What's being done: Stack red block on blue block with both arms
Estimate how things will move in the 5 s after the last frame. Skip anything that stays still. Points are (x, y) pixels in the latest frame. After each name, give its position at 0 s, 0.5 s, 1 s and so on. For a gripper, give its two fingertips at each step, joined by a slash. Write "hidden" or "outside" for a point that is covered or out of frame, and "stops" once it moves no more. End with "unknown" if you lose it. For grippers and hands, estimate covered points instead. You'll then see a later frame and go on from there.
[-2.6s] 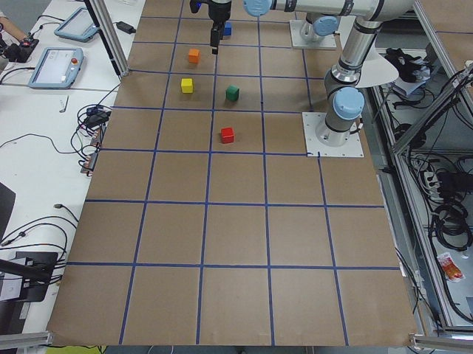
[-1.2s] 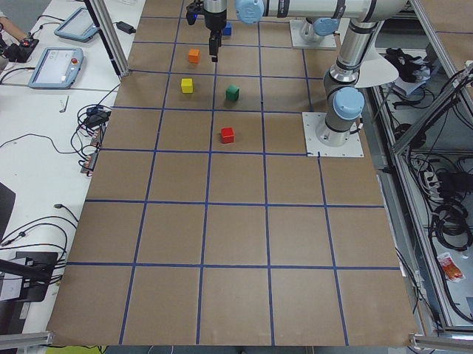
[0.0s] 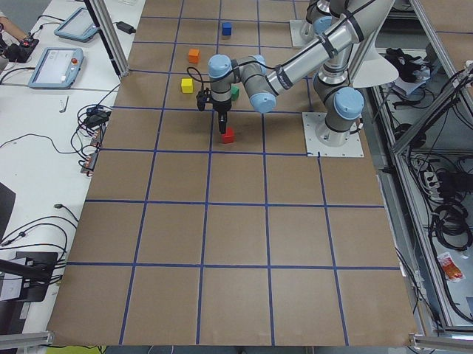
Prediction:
red block: (227, 135) (228, 136) (226, 134) (224, 113) (221, 89) (218, 68) (214, 69) stops
robot's left gripper: (223, 132)/(224, 117) (225, 139)/(225, 125) (224, 138)/(224, 129) (219, 118)/(219, 109) (217, 83)/(217, 75) (217, 71)/(216, 64) (214, 72)/(212, 64) (207, 70)/(206, 58) (199, 69)/(200, 55) (205, 56)/(208, 41) (214, 54)/(217, 40)
robot's right gripper: outside outside outside (241, 1)/outside (241, 3)/outside (241, 1)/outside outside outside outside (240, 1)/outside (226, 22)/(231, 14)

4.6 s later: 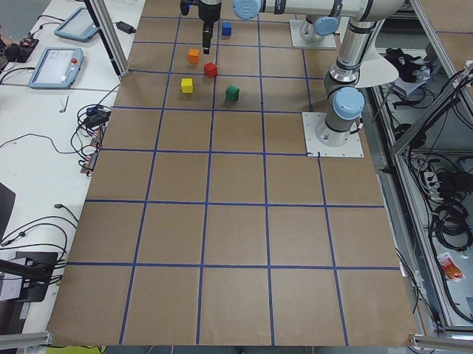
red block: (211, 70) (211, 70) (211, 70) (211, 70) (211, 70) (211, 70) (211, 70) (211, 70) (212, 66) (219, 42) (225, 24)
robot's right gripper: (238, 4)/outside (224, 27)/(229, 19) (217, 44)/(227, 37) (215, 54)/(227, 47) (211, 62)/(223, 55) (206, 67)/(218, 59) (207, 70)/(218, 62) (210, 71)/(218, 66) (212, 68)/(218, 64) (218, 43)/(223, 37) (229, 22)/(232, 17)

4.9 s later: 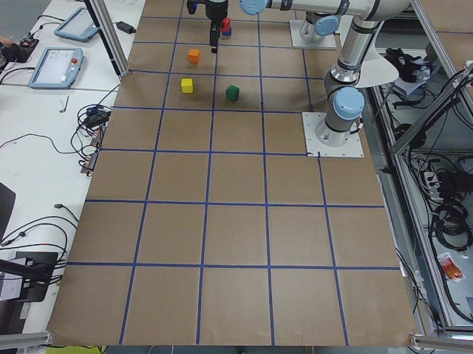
robot's right gripper: (226, 27)/(230, 21) (233, 15)/(234, 10) (232, 19)/(232, 13) (232, 22)/(232, 16) (231, 20)/(231, 15) (232, 21)/(231, 15) (232, 22)/(232, 16) (232, 22)/(231, 16) (230, 21)/(230, 16) (230, 22)/(230, 13) (230, 16)/(230, 7)

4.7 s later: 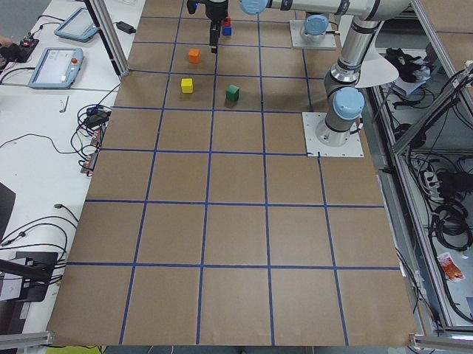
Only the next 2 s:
robot's right gripper: (230, 21)/(230, 12) (233, 7)/outside outside outside outside

